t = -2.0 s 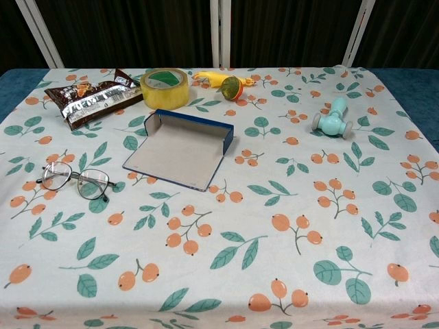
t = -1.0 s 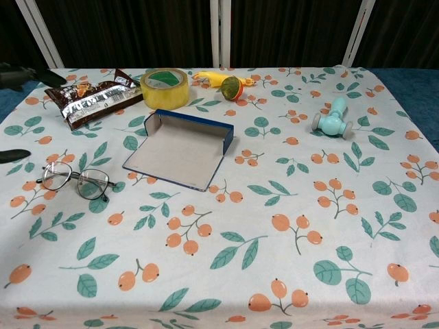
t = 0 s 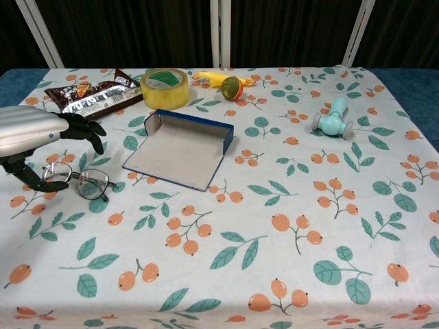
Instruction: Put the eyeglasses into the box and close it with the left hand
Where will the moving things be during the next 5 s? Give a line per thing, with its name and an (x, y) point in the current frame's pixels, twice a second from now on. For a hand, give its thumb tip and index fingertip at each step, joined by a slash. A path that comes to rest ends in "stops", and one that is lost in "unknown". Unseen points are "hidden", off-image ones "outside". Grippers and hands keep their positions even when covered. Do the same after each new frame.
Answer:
round wire-frame eyeglasses: (75, 181) (75, 181) (75, 181) (75, 180) (74, 180) (81, 170) (130, 145) (163, 152) (172, 147) (178, 143) (183, 139)
left robot hand: (68, 185)/(102, 153) (67, 185)/(90, 164) (69, 182)/(82, 169) (73, 180)/(79, 172) (74, 177)/(77, 171) (80, 165)/(82, 162) (127, 141)/(129, 136) (162, 148)/(163, 144) (172, 143)/(174, 139) (178, 139)/(181, 134) (184, 134)/(187, 129)

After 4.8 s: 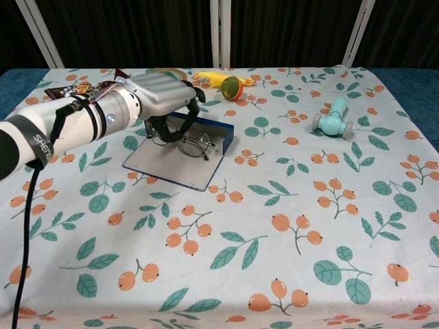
round wire-frame eyeglasses: (181, 139) (186, 139) (187, 139) (187, 139) (187, 139) (187, 139) (187, 139) (190, 136) (195, 131) (201, 126) (205, 122)
blue folding glasses box: (180, 149) (180, 149) (180, 149) (180, 149) (180, 149) (180, 149) (181, 148) (184, 144) (190, 140) (196, 132) (202, 125)
left robot hand: (182, 135)/(184, 130) (187, 132)/(191, 128) (185, 126)/(209, 97) (147, 153)/(183, 93) (134, 178)/(175, 111) (139, 189)/(178, 126) (152, 181)/(187, 132) (160, 173)/(191, 133) (168, 168)/(191, 130) (172, 156)/(188, 133) (180, 143)/(194, 130)

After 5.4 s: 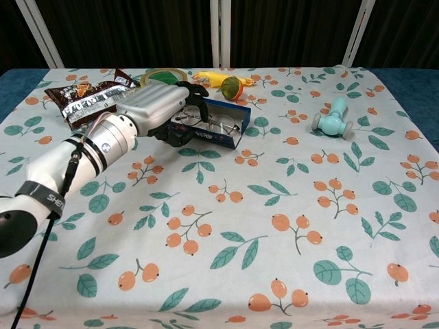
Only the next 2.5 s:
round wire-frame eyeglasses: (206, 121) (205, 122) (178, 131) (131, 147) (127, 155) (136, 160)
blue folding glasses box: (206, 121) (205, 123) (176, 131) (125, 146) (122, 151) (132, 154)
left robot hand: (191, 134)/(205, 121) (194, 134)/(199, 128) (155, 127)/(159, 121) (104, 137)/(110, 131) (111, 140)/(118, 134) (132, 141)/(141, 134)

